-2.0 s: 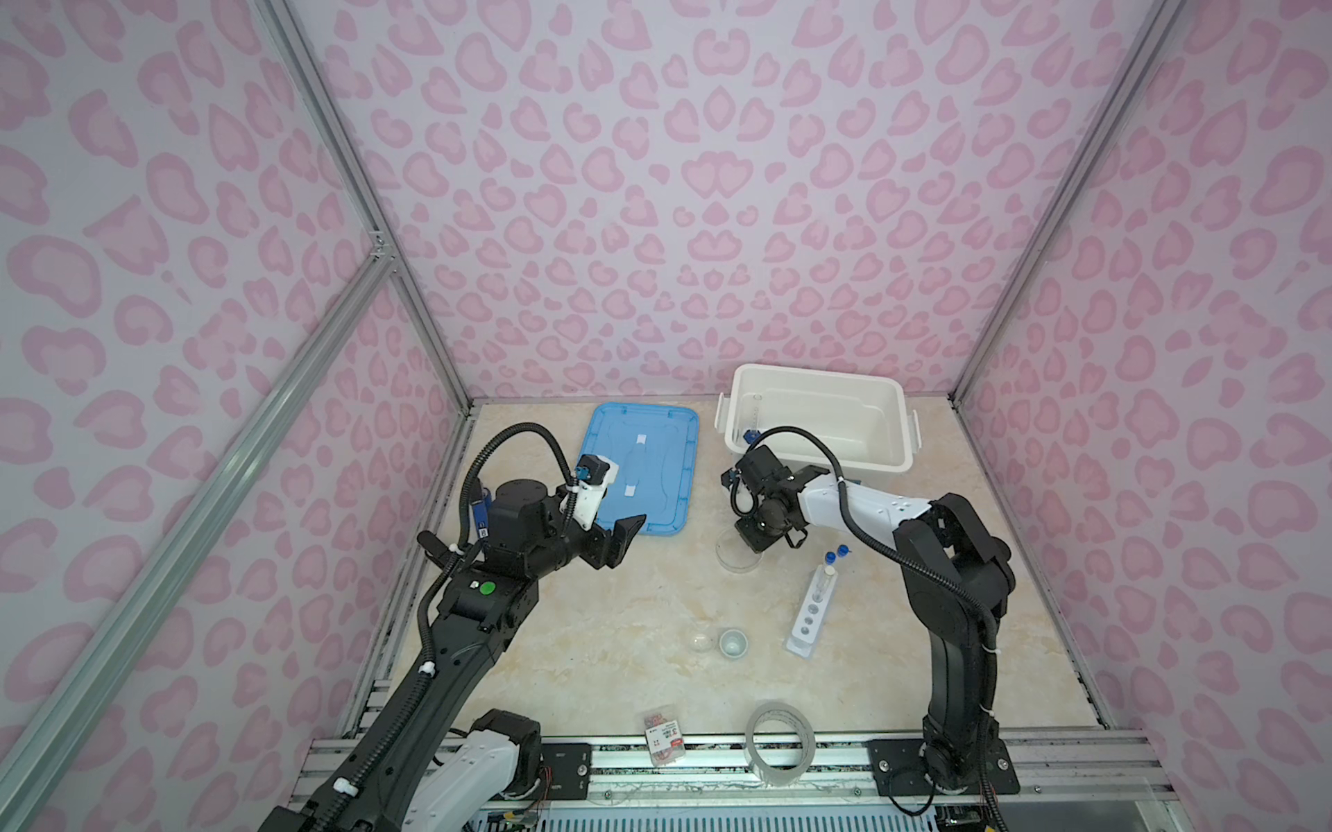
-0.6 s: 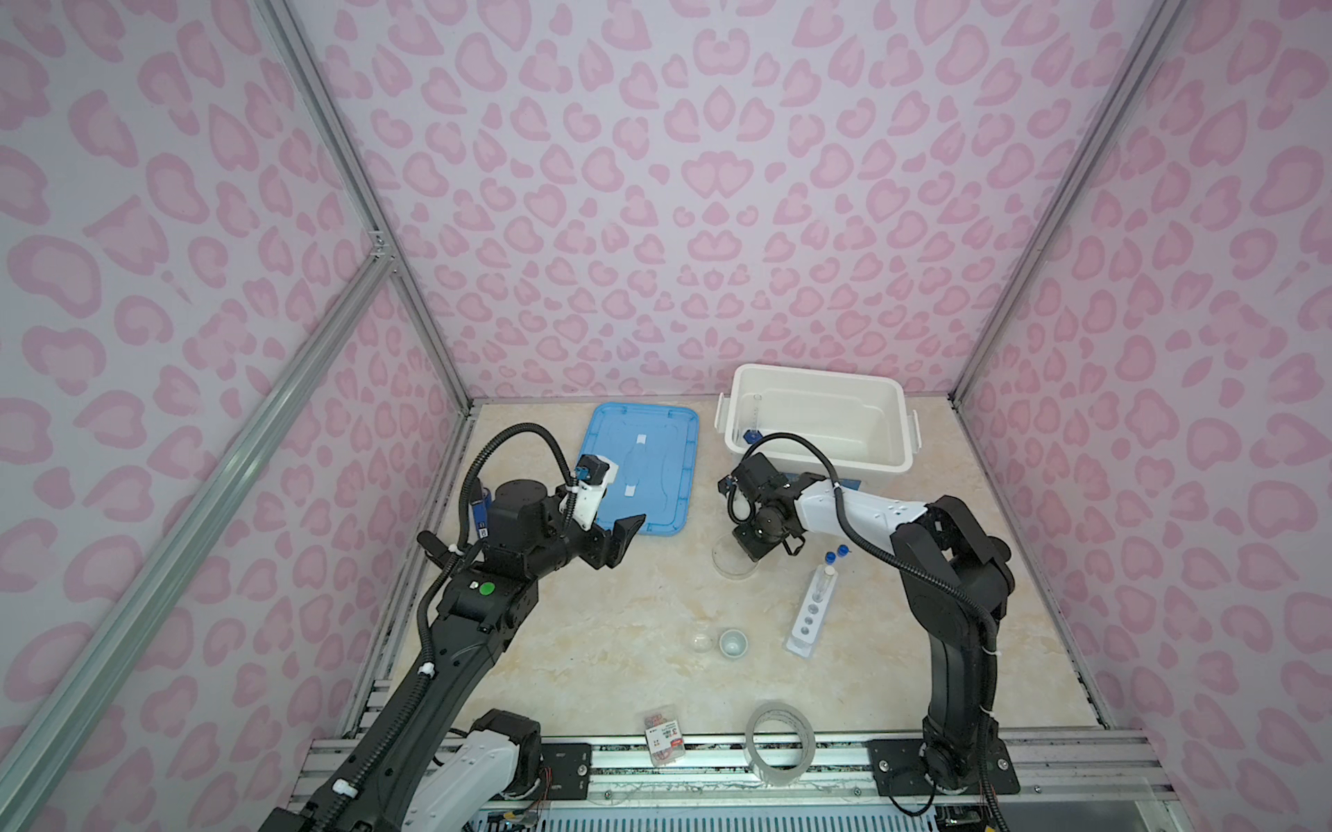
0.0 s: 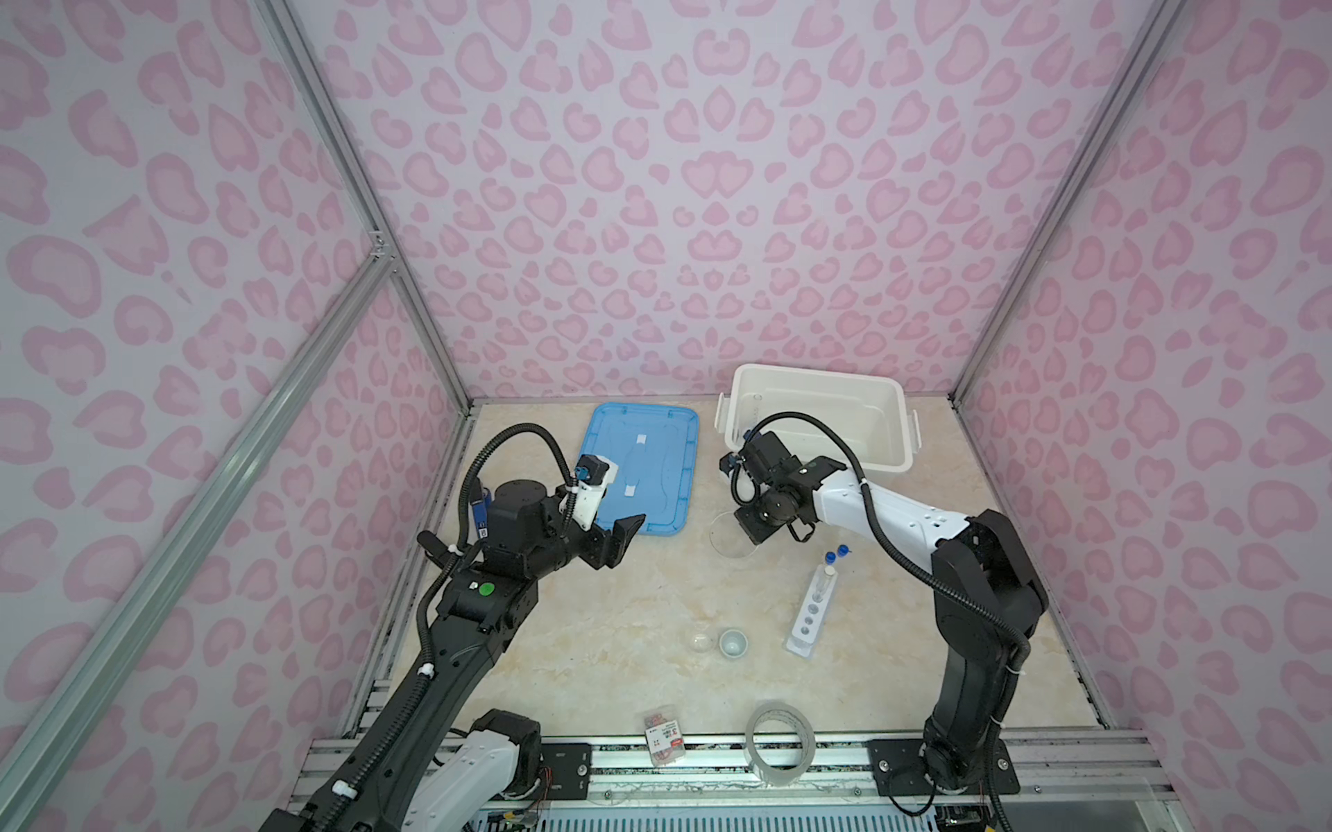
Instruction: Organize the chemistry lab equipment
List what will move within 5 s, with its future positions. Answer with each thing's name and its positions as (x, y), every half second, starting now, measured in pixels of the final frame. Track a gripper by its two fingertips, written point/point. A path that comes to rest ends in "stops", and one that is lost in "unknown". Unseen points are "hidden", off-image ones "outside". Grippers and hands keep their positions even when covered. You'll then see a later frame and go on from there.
clear petri dish: (735, 541) (743, 488) (771, 431) (784, 412) (780, 422) (775, 430) (772, 438) (770, 443) (770, 445) hidden hidden
robot's right gripper: (749, 523)/(749, 522) (754, 477)/(755, 476) (803, 413)/(804, 412) (815, 396)/(816, 396) (802, 416)/(803, 416) (788, 432)/(789, 432) (780, 442)/(781, 441) stops

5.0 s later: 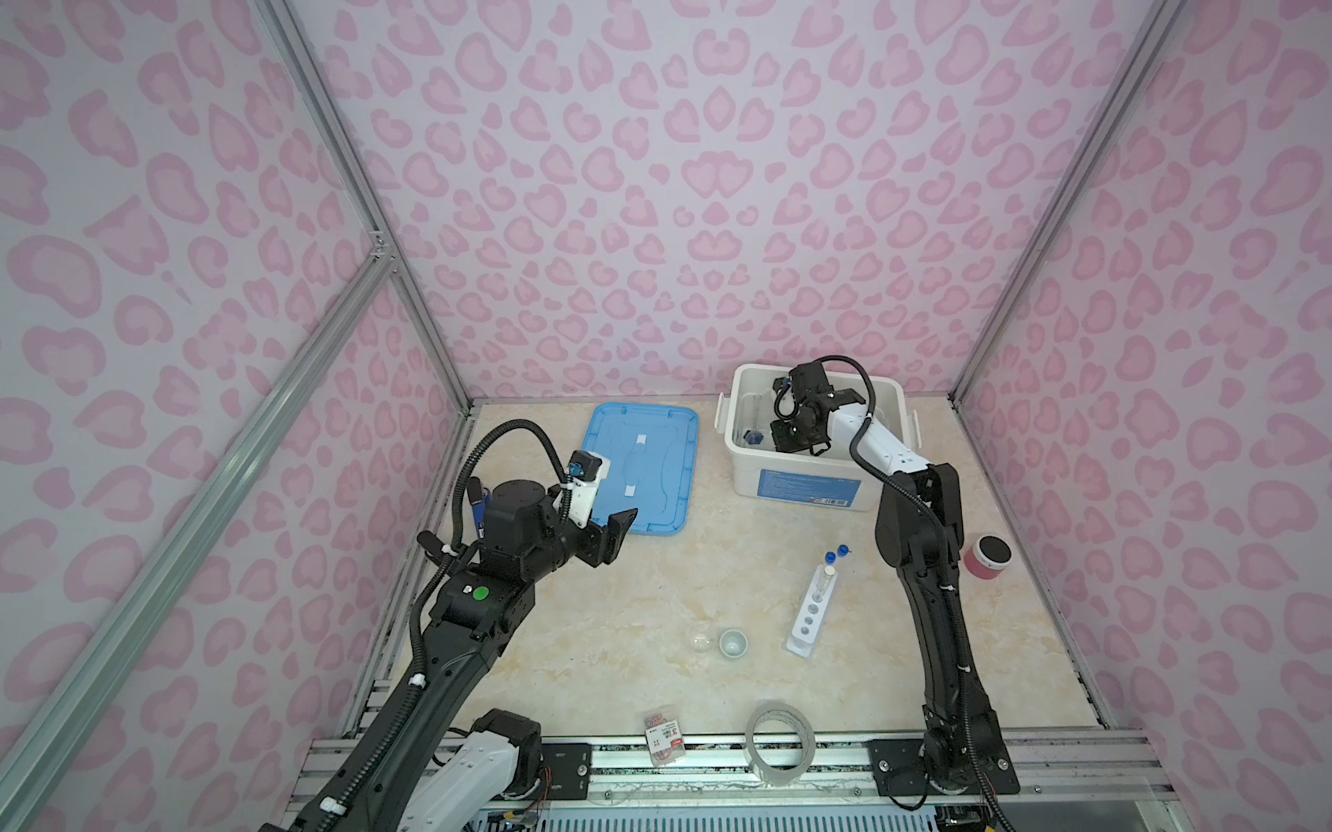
robot's right gripper: (781, 443)/(782, 442) (775, 447)/(775, 447) (773, 450)/(774, 450) (769, 453)/(778, 451) (775, 427)/(788, 424) (786, 412)/(804, 404) (759, 507)/(775, 493) (715, 598)/(728, 582) (699, 627)/(711, 610) stops

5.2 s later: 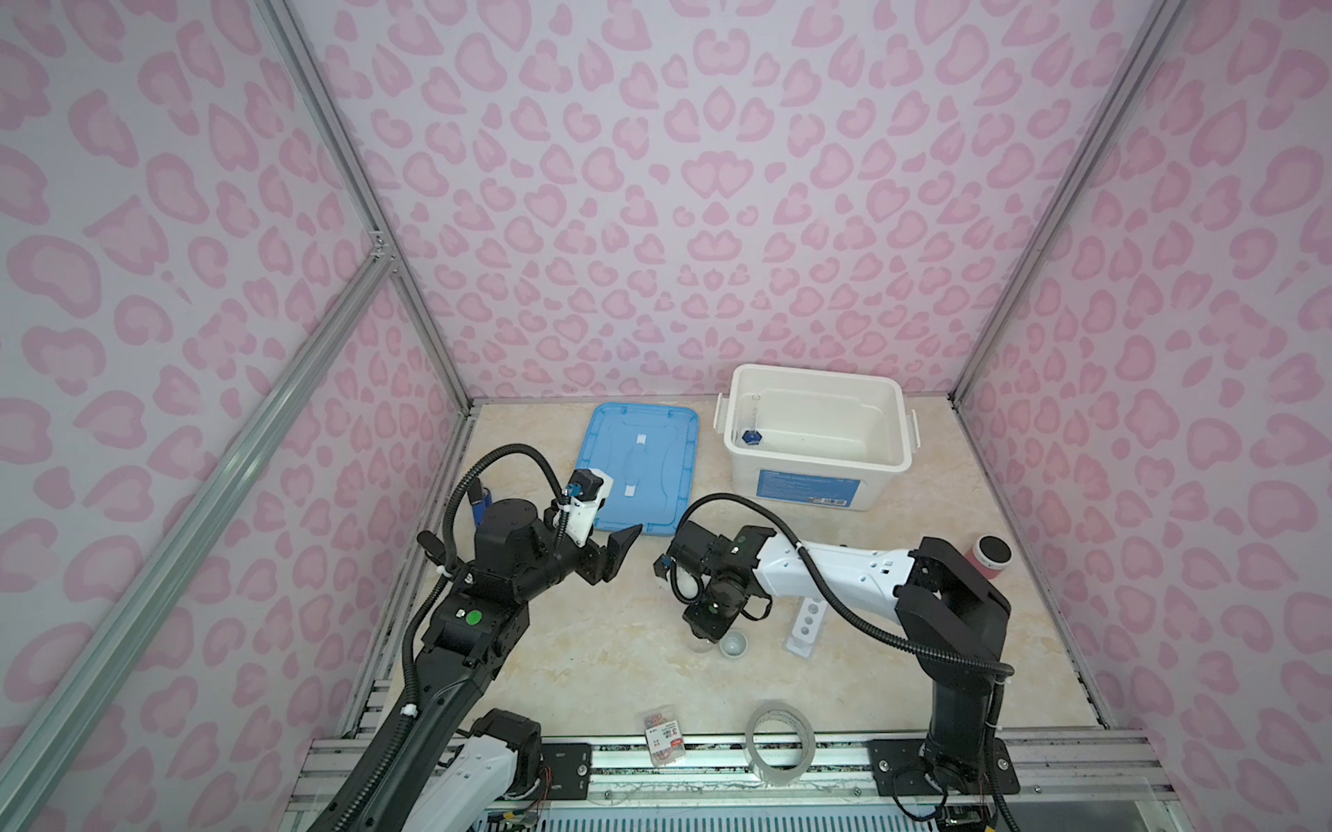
small white dish: (701, 639) (699, 639) (699, 634) (701, 604) (729, 537) (760, 483) (793, 443) (801, 426) (799, 428) (799, 434) (797, 440)
robot's right gripper: (697, 636)/(707, 622) (702, 632)/(707, 625) (703, 626)/(706, 623) (704, 595)/(706, 592) (731, 528)/(733, 526) (759, 462)/(761, 460) (797, 431)/(800, 429) (808, 416)/(810, 415) (809, 422)/(812, 421) (807, 428)/(810, 427) (803, 434)/(805, 433)

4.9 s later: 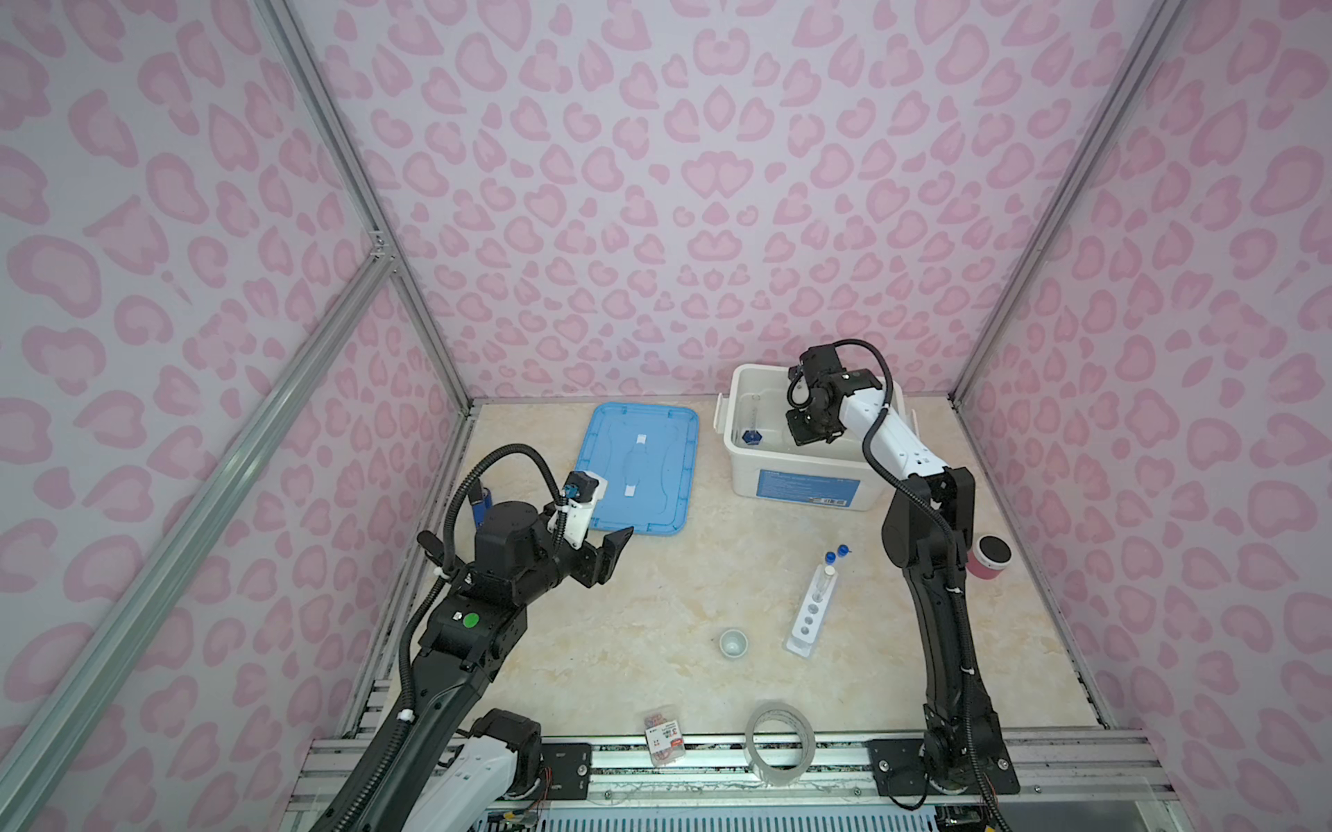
robot's left gripper: (594, 506)/(631, 529) (595, 506)/(631, 529) (596, 507)/(632, 530) (596, 507)/(632, 530) (595, 507)/(632, 529) (594, 506)/(630, 529) (593, 509)/(630, 532) (598, 507)/(634, 532) (610, 507)/(644, 532) (620, 508)/(652, 534) (622, 512)/(653, 538)
robot's right gripper: (803, 434)/(806, 434) (801, 439)/(804, 438) (799, 440)/(802, 439) (798, 442)/(803, 440) (797, 440)/(804, 438) (797, 433)/(808, 430) (803, 416)/(817, 412) (809, 397)/(825, 392) (789, 432)/(806, 424) (748, 552)/(760, 534) (733, 621)/(744, 603)

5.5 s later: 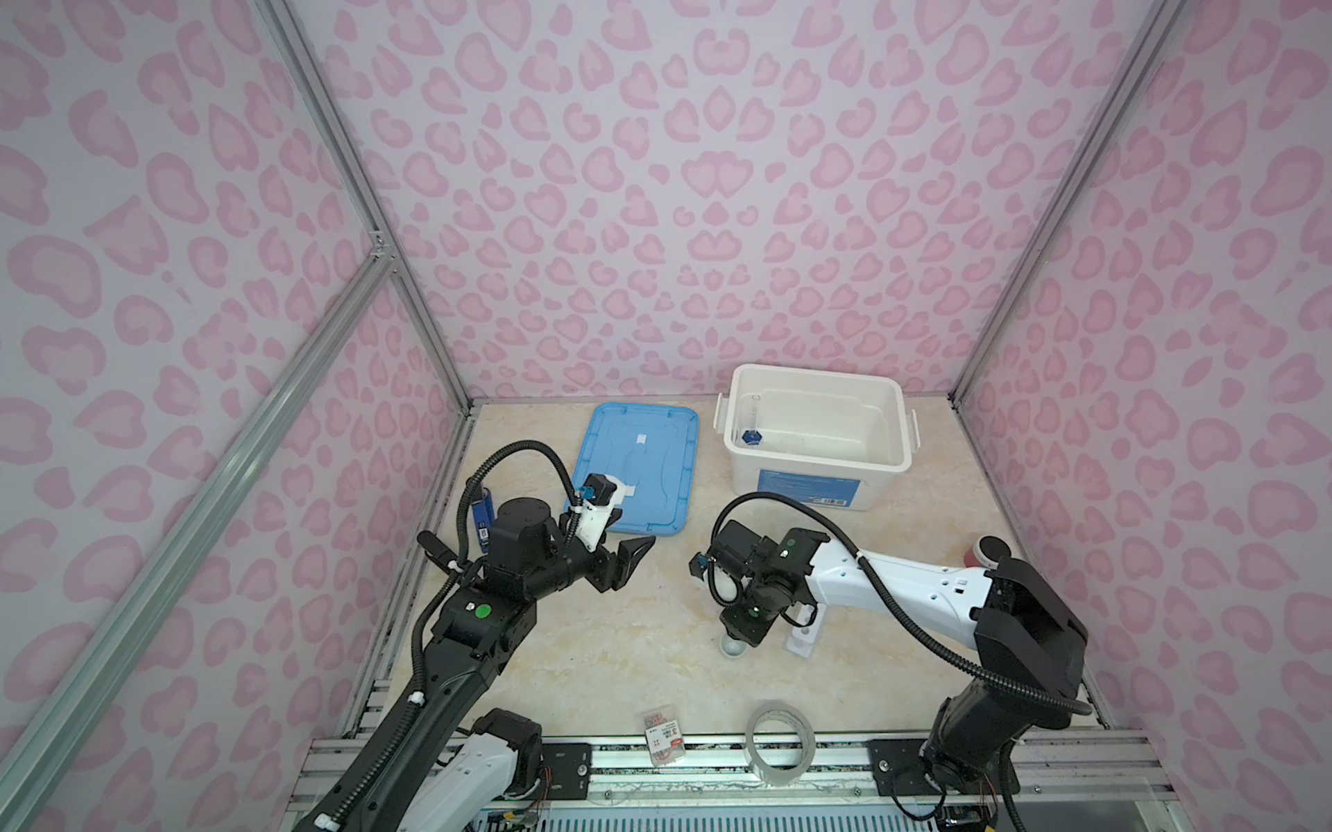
small grey-white crucible cup: (733, 643) (733, 643) (732, 639) (729, 631) (740, 585) (779, 500) (830, 433) (857, 411) (849, 420) (847, 428) (845, 438)
robot's right gripper: (732, 636)/(743, 620) (732, 642)/(742, 628) (736, 644)/(742, 636) (737, 633)/(739, 630) (738, 583)/(739, 581) (770, 493)/(772, 491) (841, 426)/(845, 425) (862, 407)/(865, 406) (858, 421)/(861, 420) (856, 431)/(859, 431) (854, 442)/(857, 441)

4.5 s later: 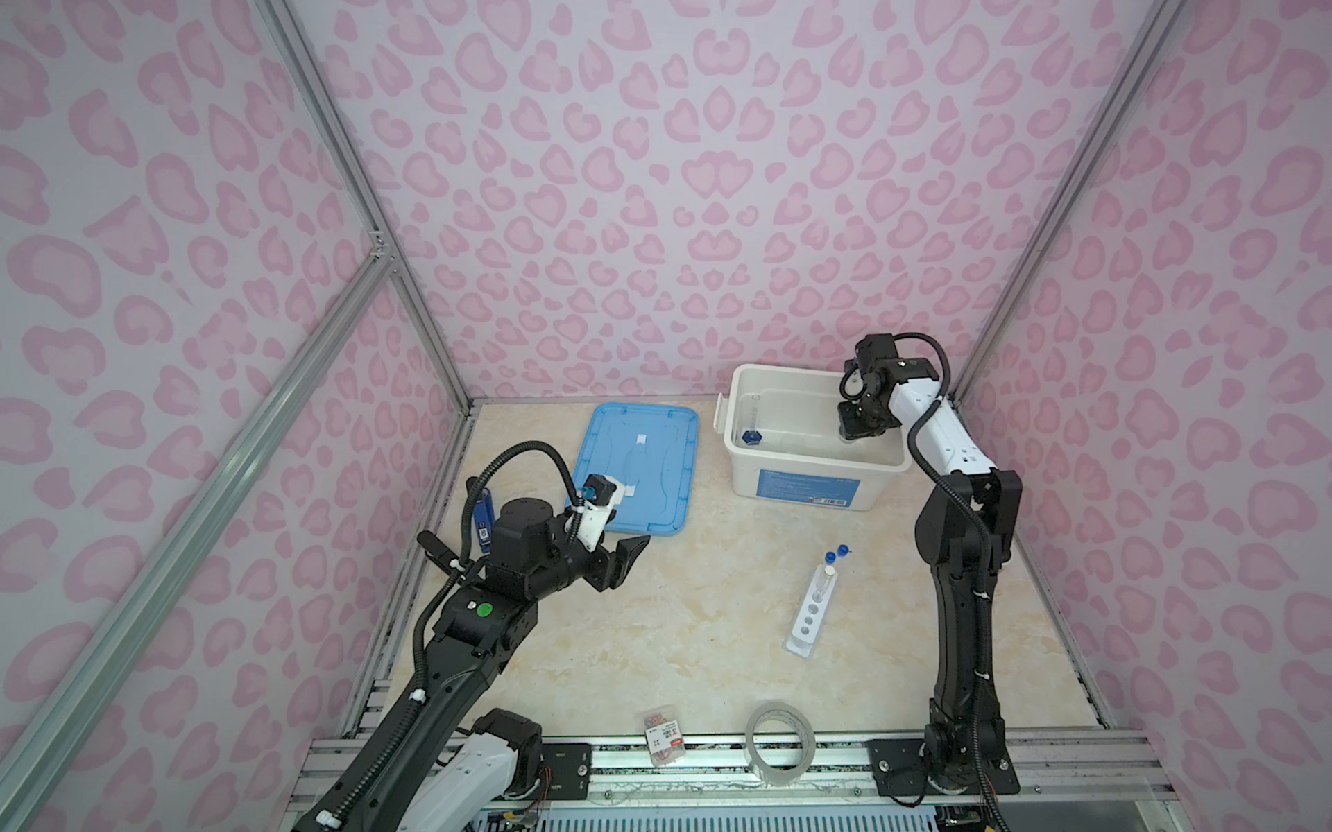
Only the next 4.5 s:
robot's left gripper: (616, 513)/(648, 538) (616, 514)/(648, 538) (616, 514)/(648, 537) (613, 515)/(645, 538) (612, 515)/(644, 539) (610, 514)/(643, 538) (601, 506)/(636, 525) (556, 489)/(591, 486) (549, 485)/(576, 483) (552, 505)/(575, 504)
robot's right gripper: (856, 432)/(859, 431) (854, 442)/(856, 442) (852, 451)/(854, 451) (850, 457)/(853, 456) (848, 457)/(853, 456) (846, 449)/(858, 447) (851, 418)/(864, 415) (853, 406)/(867, 403) (818, 411)/(831, 407) (775, 436)/(787, 431)

